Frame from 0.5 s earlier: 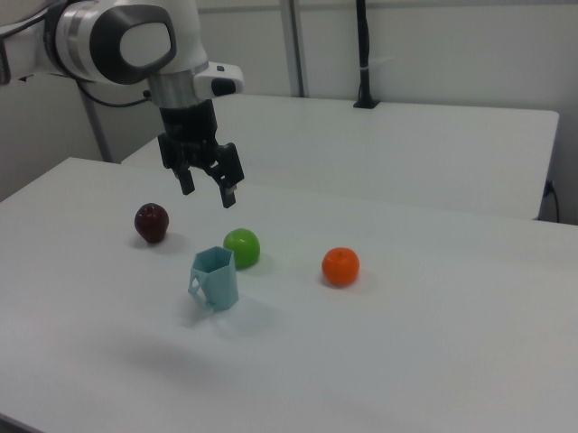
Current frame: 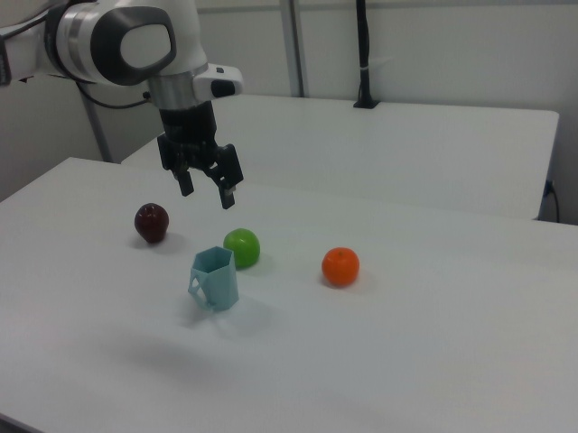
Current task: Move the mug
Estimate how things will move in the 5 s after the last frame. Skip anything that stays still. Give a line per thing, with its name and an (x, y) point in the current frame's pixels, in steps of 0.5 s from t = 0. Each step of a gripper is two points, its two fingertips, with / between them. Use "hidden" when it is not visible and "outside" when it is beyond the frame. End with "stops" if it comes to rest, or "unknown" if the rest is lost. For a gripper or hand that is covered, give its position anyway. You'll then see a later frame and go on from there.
light blue hexagonal mug: (214, 279) (214, 279) (214, 279) (214, 279) (215, 272) (217, 262) (218, 252) (240, 248) (264, 246) (281, 244) (283, 248)
gripper: (229, 206)/(192, 195) (219, 226)/(182, 217) (209, 268)/(172, 260) (206, 300)/(174, 292) (202, 302)/(183, 298) (198, 301)/(189, 299) (202, 285)/(193, 283) (221, 233)/(212, 230) (259, 253)/(251, 251) (264, 274)/(256, 272) (269, 277)/(260, 274)

